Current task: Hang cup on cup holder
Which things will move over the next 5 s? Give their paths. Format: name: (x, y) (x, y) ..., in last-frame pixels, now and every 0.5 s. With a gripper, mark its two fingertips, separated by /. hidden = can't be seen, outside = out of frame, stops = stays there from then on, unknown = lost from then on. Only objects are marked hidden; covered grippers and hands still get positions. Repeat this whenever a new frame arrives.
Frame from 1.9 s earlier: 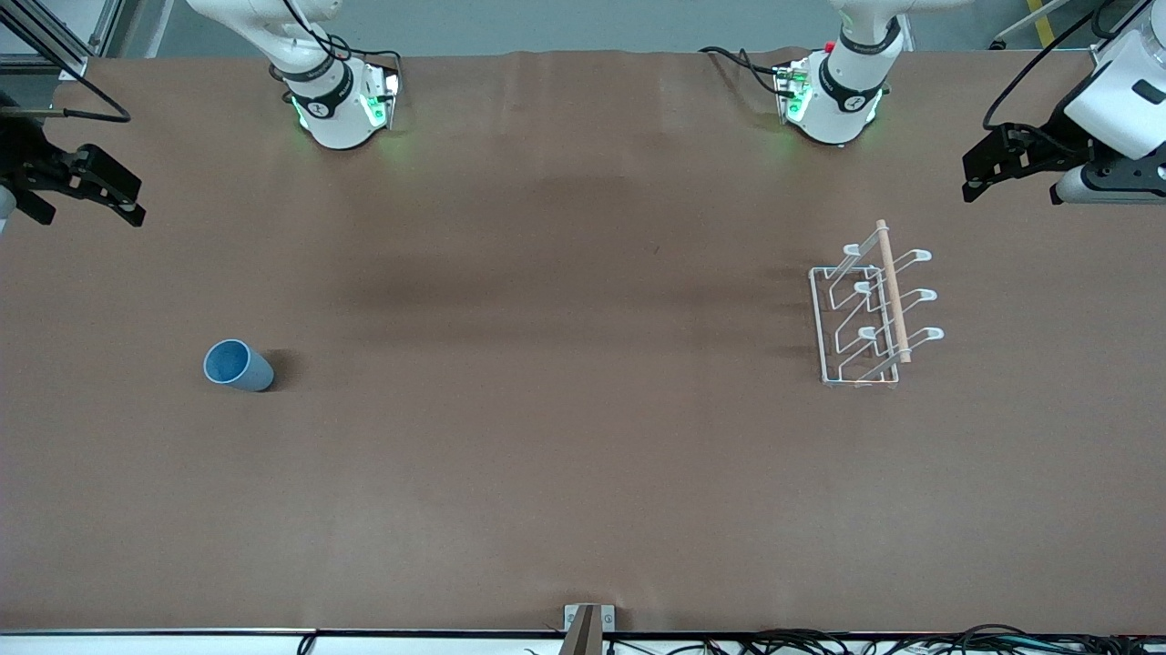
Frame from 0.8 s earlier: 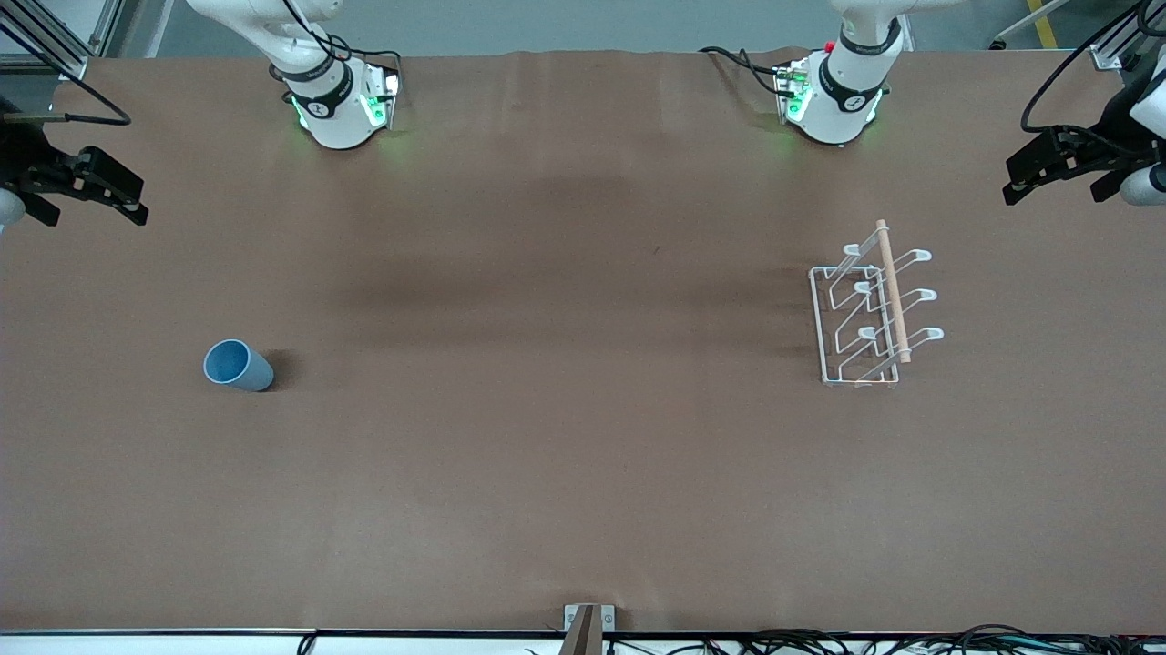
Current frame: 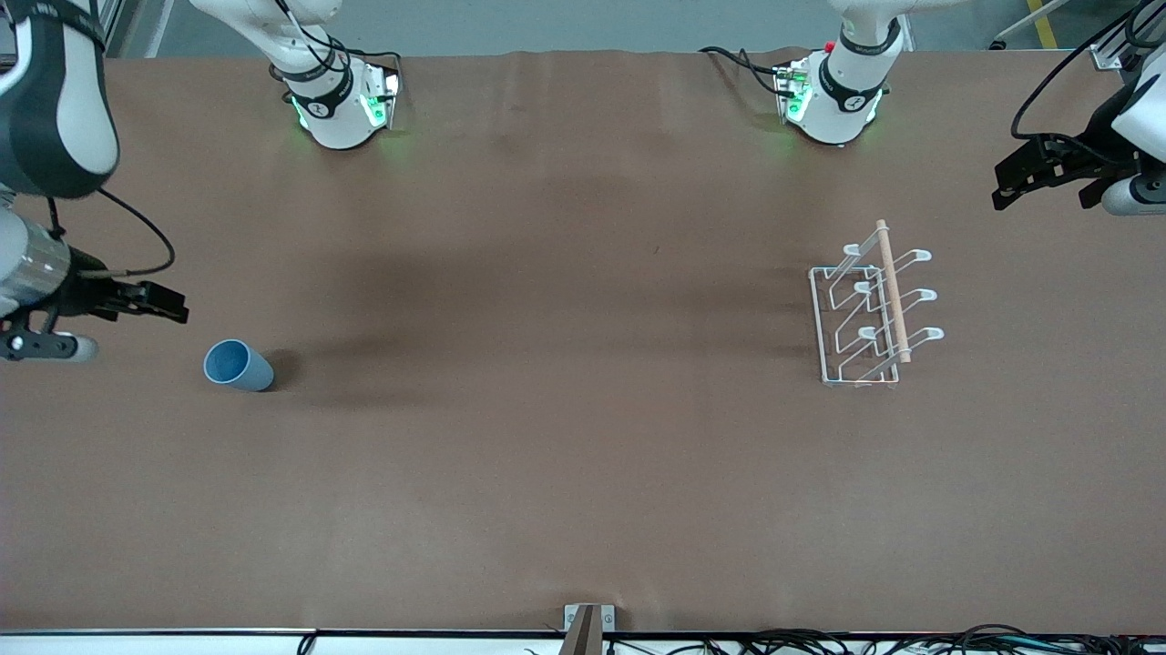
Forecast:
blue cup: (239, 366) (239, 366) (239, 366) (239, 366) (239, 366) (244, 368) (263, 361) (329, 328) (408, 276) (454, 234) (487, 204)
robot's left gripper: (998, 204)/(1078, 202) (974, 202)/(1055, 204) (951, 196)/(1030, 200) (943, 194)/(1022, 200) (943, 194)/(1022, 200) (943, 194)/(1022, 200) (943, 195)/(1022, 200) (929, 192)/(1005, 200) (819, 196)/(886, 219) (651, 133)/(714, 180) (564, 109)/(618, 166)
robot's right gripper: (117, 313)/(181, 315) (138, 343)/(192, 343) (164, 356)/(214, 355) (178, 369)/(224, 368) (200, 362)/(238, 362) (219, 366)/(224, 366) (222, 368)/(225, 368) (300, 332)/(302, 331) (393, 280)/(394, 279) (445, 232)/(446, 230) (495, 191)/(495, 190)

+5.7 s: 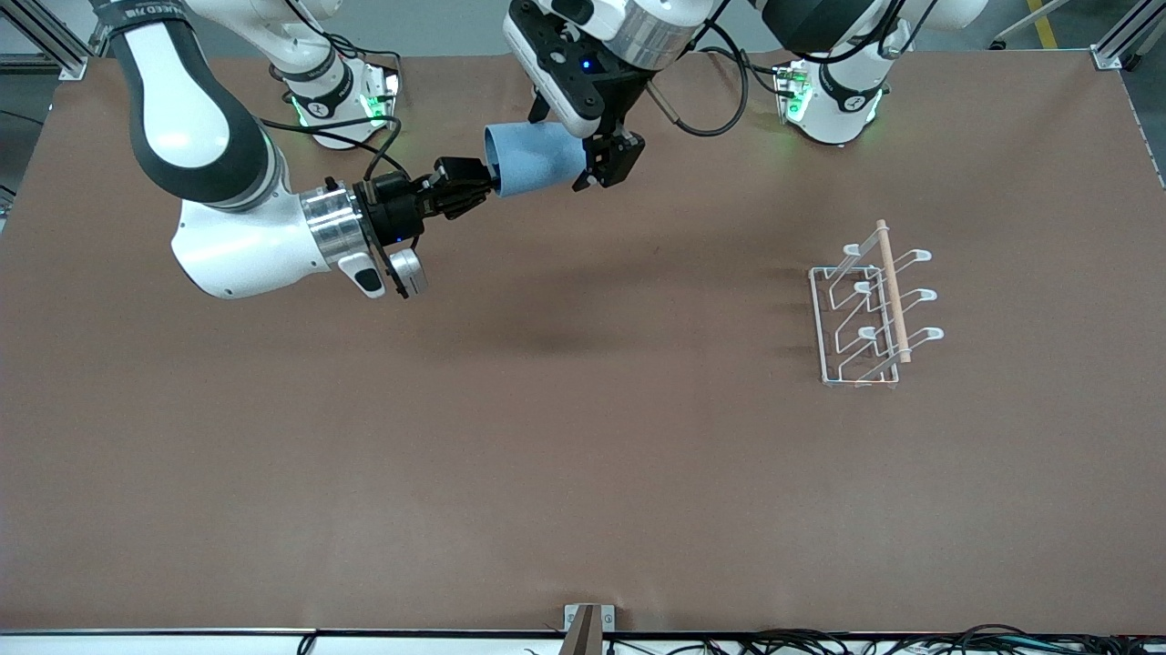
blue cup: (536, 158) (539, 152) (541, 148) (550, 158) (579, 179) (675, 216) (784, 246) (865, 255) (907, 282) (899, 305) (891, 311)
robot's left gripper: (534, 123)/(576, 185) (522, 119)/(560, 181) (521, 124)/(554, 185) (528, 141)/(556, 192) (564, 160)/(593, 209) (654, 199)/(684, 244) (770, 227)/(799, 271) (860, 236)/(884, 284) (909, 262)/(924, 312) (903, 285)/(914, 333) (894, 291)/(906, 336)
robot's right gripper: (519, 168)/(519, 167) (524, 163)/(525, 161) (529, 159)/(529, 158) (526, 163)/(529, 151) (494, 195)/(503, 166) (358, 278)/(382, 260) (291, 309)/(332, 291) (263, 324)/(318, 302) (171, 322)/(240, 304) (61, 248)/(140, 239) (28, 207)/(109, 203)

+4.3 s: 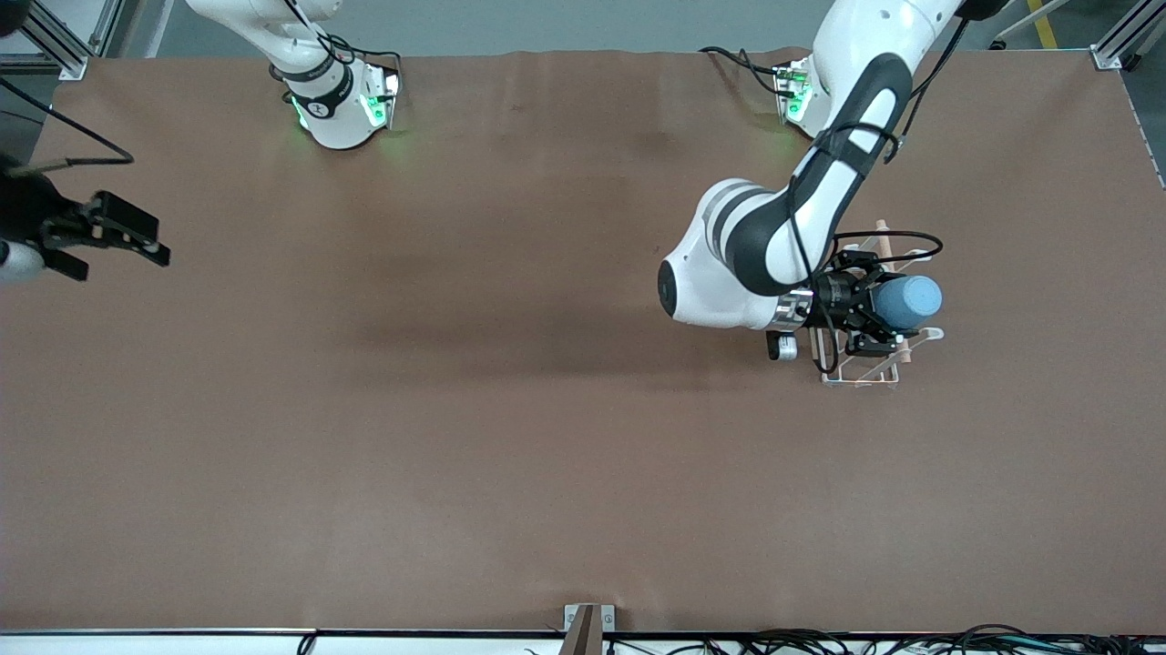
blue cup: (902, 302) (893, 309) (887, 315) (879, 326) (855, 339) (848, 343) stops
robot's left gripper: (905, 282)/(916, 331) (898, 288)/(910, 334) (888, 296)/(902, 339) (885, 308)/(900, 349) (870, 317)/(887, 358) (861, 313)/(886, 359) (848, 300)/(897, 337) (851, 285)/(926, 291) (868, 272)/(948, 259) (970, 252)/(1049, 241) (978, 213)/(1059, 207)
robot's right gripper: (90, 274)/(165, 261) (31, 215)/(112, 210) (21, 213)/(103, 211) (39, 222)/(118, 221) stops

